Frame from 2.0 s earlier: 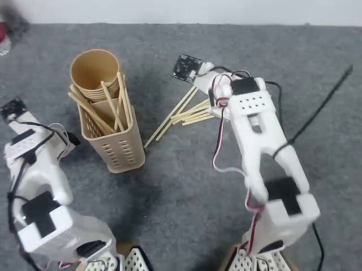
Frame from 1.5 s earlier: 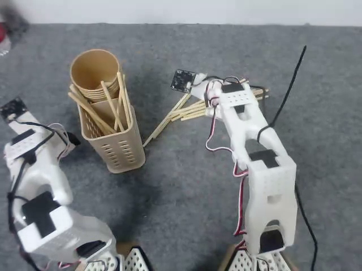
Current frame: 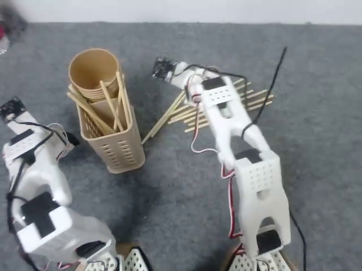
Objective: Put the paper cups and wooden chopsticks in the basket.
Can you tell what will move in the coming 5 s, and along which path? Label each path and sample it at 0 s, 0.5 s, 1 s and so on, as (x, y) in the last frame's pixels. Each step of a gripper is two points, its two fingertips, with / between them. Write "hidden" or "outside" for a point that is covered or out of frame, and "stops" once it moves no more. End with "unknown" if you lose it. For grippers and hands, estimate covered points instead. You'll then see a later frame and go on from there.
wooden chopstick: (179, 105) (179, 105) (195, 119) (214, 136) (222, 142) (222, 142) (222, 142) (222, 142) (221, 141) (222, 144) (224, 137)
wooden chopstick: (208, 99) (208, 99) (218, 108) (230, 119) (235, 123) (235, 123) (235, 123) (235, 123) (235, 120) (231, 114) (225, 107)
wooden chopstick: (210, 102) (210, 102) (220, 110) (233, 120) (239, 124) stops
wooden chopstick: (169, 111) (169, 111) (186, 124) (206, 139) (214, 146) (214, 146) (214, 146) (214, 146) (211, 143) stops
wooden chopstick: (210, 107) (210, 107) (221, 115) (234, 125) (239, 129) (239, 129) (239, 129) (239, 129) (240, 126) (240, 125) (241, 124)
wooden chopstick: (225, 106) (225, 106) (231, 115) (238, 127) (240, 132) stops
wooden chopstick: (231, 111) (231, 111) (236, 119) (242, 131) (245, 135) (245, 135) (245, 135) (245, 135) (244, 134) (245, 136) (245, 137)
wooden chopstick: (228, 117) (228, 117) (231, 124) (235, 133) (236, 137) stops
right gripper: (196, 113)/(202, 99) (179, 117)/(184, 105) (194, 119)/(199, 108) (218, 122)/(222, 110) (240, 124)/(243, 111) (255, 135)/(259, 121) (251, 148)/(256, 134) (240, 143)/(241, 127) (235, 141)/(233, 126) (234, 146)/(233, 137) (235, 141)/(235, 135)

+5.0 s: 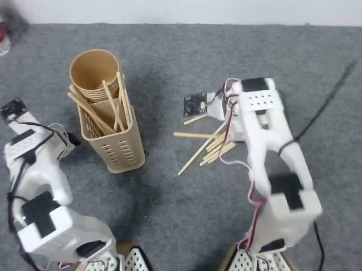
wooden chopstick: (224, 137) (131, 92) (107, 65) (84, 61) (87, 87) (97, 120) (99, 127) stops
right gripper: (235, 141)/(235, 135) (158, 107)/(160, 102) (105, 54)/(111, 50) (84, 65)/(91, 60) (139, 73)/(152, 65) (212, 76)/(233, 63) (229, 90)/(244, 76) (233, 107)/(238, 91) (237, 117)/(235, 100) (236, 118)/(234, 102) (235, 116)/(234, 105)

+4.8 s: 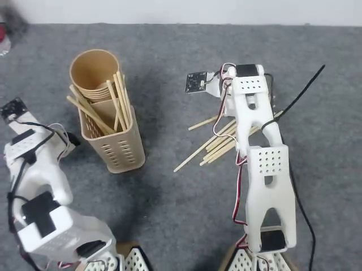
wooden chopstick: (229, 112) (226, 109) (226, 60) (115, 78) (81, 74) (86, 90) (101, 126) stops
wooden chopstick: (240, 124) (241, 128) (241, 128) (241, 128) (241, 128) (241, 128) (241, 128) (241, 128) (241, 127) (242, 130) (246, 139)
wooden chopstick: (242, 125) (245, 129) (245, 129) (245, 129) (245, 129) (245, 129) (245, 129) (245, 129) (245, 129) (247, 132) (252, 140)
wooden chopstick: (239, 132) (242, 134) (242, 134) (242, 134) (242, 134) (242, 134) (242, 134) (241, 134) (241, 134) (243, 137) (247, 145)
wooden chopstick: (245, 137) (247, 138) (247, 138) (247, 138) (247, 138) (247, 138) (247, 138) (247, 138) (246, 137) (248, 140) (252, 148)
wooden chopstick: (238, 139) (239, 139) (239, 139) (239, 139) (239, 139) (239, 139) (239, 139) (239, 139) (238, 138) (240, 142) (245, 151)
right gripper: (235, 118)/(234, 104) (235, 112)/(235, 107) (225, 63)/(230, 60) (111, 82)/(118, 78) (79, 80)/(87, 75) (87, 91)/(97, 82) (125, 109)/(143, 86) (216, 145)/(222, 128) (222, 142)/(223, 129) (227, 143)/(224, 132) (229, 149)/(225, 136)

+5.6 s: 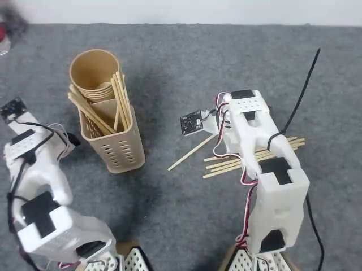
wooden chopstick: (251, 149) (223, 136) (176, 114) (100, 66) (96, 88) (99, 128) stops
wooden chopstick: (206, 142) (206, 142) (206, 142) (206, 142) (206, 142) (206, 142) (206, 142) (206, 142) (206, 142) (206, 141) (206, 127)
left gripper: (63, 142)/(80, 143) (63, 142)/(80, 143) (63, 142)/(80, 143) (63, 142)/(80, 143) (59, 144)/(75, 144) (52, 147)/(69, 145) (113, 129)/(136, 135) (168, 117)/(194, 131) (196, 129)/(214, 147) (202, 135)/(213, 149) (207, 124)/(211, 128)
right gripper: (231, 156)/(226, 141) (207, 140)/(207, 133) (169, 112)/(171, 107) (78, 41)/(87, 36) (115, 43)/(137, 35) (174, 54)/(212, 40) (244, 109)/(269, 104) (299, 155)/(313, 158) (295, 161)/(309, 162) stops

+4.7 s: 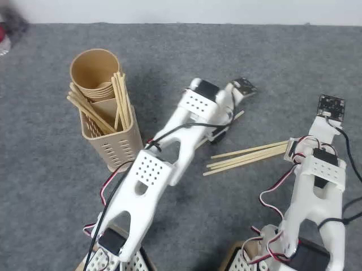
wooden chopstick: (206, 139) (206, 118) hidden hidden hidden (115, 120) stops
wooden chopstick: (257, 147) (257, 148) (257, 148) (257, 148) (257, 148) (257, 148) (257, 148) (257, 148) (257, 149) (253, 157) (237, 131)
wooden chopstick: (253, 154) (253, 154) (253, 154) (253, 154) (253, 154) (253, 154) (253, 154) (253, 154) (253, 155) (255, 161) (242, 134)
left gripper: (208, 136)/(213, 142) (206, 115)/(209, 119) (148, 76)/(154, 79) (116, 75)/(132, 74) (83, 74)/(110, 69) (57, 84)/(90, 75) (55, 138)/(79, 125) (61, 159)/(80, 147) (66, 158)/(85, 147) stops
right gripper: (296, 160)/(311, 162) (296, 160)/(311, 162) (296, 160)/(311, 162) (296, 160)/(310, 162) (295, 161)/(310, 163) (289, 160)/(303, 160) (262, 155)/(273, 147) (246, 162)/(252, 147) (244, 161)/(248, 148) (245, 161)/(247, 154) (233, 133)/(235, 127)

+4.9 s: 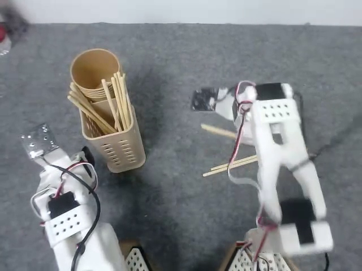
wooden chopstick: (252, 141) (180, 92) (103, 68) (98, 111) (101, 123) stops
wooden chopstick: (256, 144) (183, 96) (105, 73) (115, 108) (122, 117) stops
wooden chopstick: (257, 156) (257, 156) (257, 156) (257, 156) (257, 156) (257, 156) (257, 156) (260, 153) (263, 148) (188, 109) (119, 81)
wooden chopstick: (251, 161) (251, 161) (251, 161) (251, 161) (251, 161) (251, 161) (251, 161) (253, 156) (255, 149) (182, 106) (112, 74)
right gripper: (248, 143)/(250, 138) (171, 90)/(176, 85) (90, 61)/(99, 55) (84, 60)/(107, 46) (151, 104)/(167, 87) (233, 157)/(235, 140) (252, 166)/(252, 152) (254, 159)/(255, 149) (256, 151)/(257, 146) (180, 109)/(185, 102) (109, 78)/(117, 70)

